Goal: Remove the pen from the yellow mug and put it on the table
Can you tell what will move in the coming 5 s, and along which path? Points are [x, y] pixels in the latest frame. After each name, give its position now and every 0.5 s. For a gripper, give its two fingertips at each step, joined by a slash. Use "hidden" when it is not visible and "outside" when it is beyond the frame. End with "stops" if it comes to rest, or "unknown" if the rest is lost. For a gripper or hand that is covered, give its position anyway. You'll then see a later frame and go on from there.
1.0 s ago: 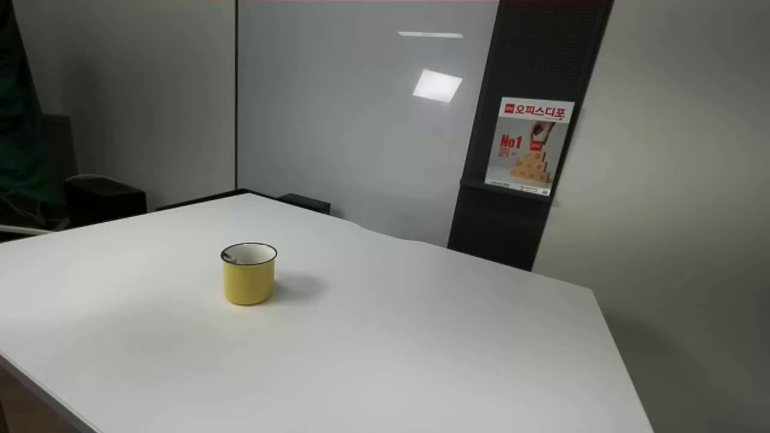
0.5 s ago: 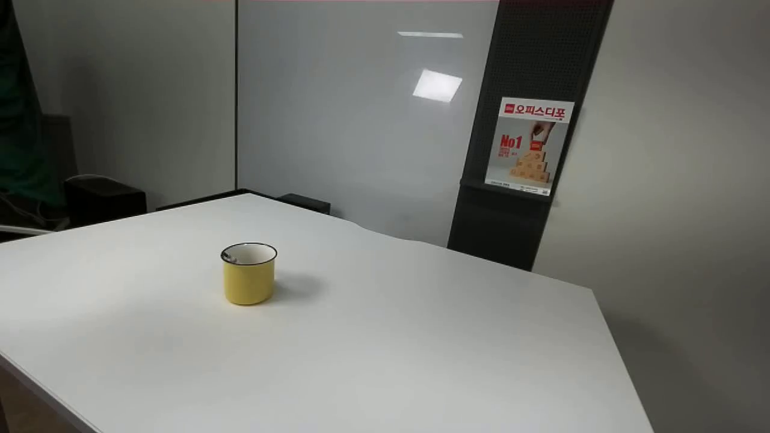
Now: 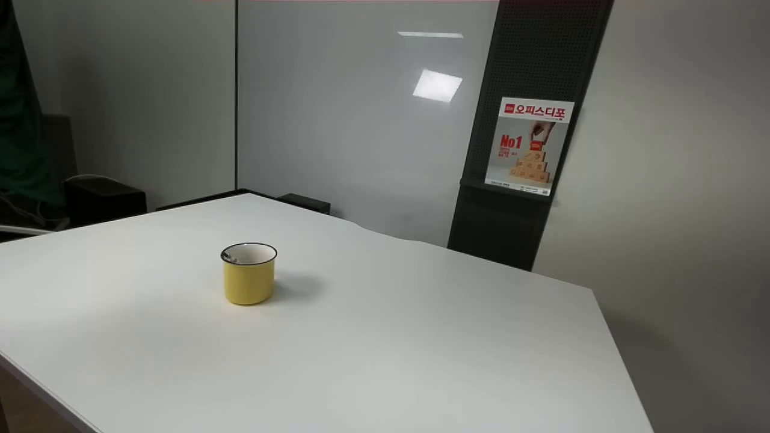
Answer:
gripper: outside outside [231, 82]/[174, 83] [229, 154]/[175, 150] [236, 192]/[184, 185] [235, 190]/[182, 185] [237, 224]/[183, 221] [240, 247]/[190, 244] [245, 259]/[206, 256] [236, 261]/[223, 259] [231, 252]/[222, 250]

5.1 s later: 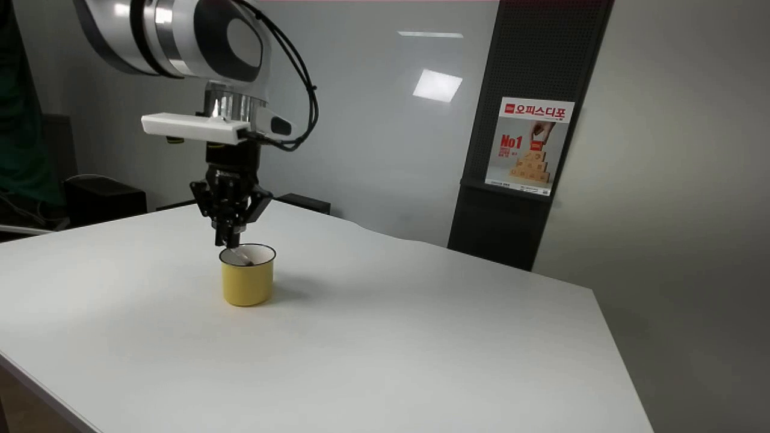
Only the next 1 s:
white pen with black ends: [243, 257] [268, 199] [297, 216]
gripper: [232, 246]/[223, 244] [264, 183]/[255, 183] [293, 213]/[283, 212]

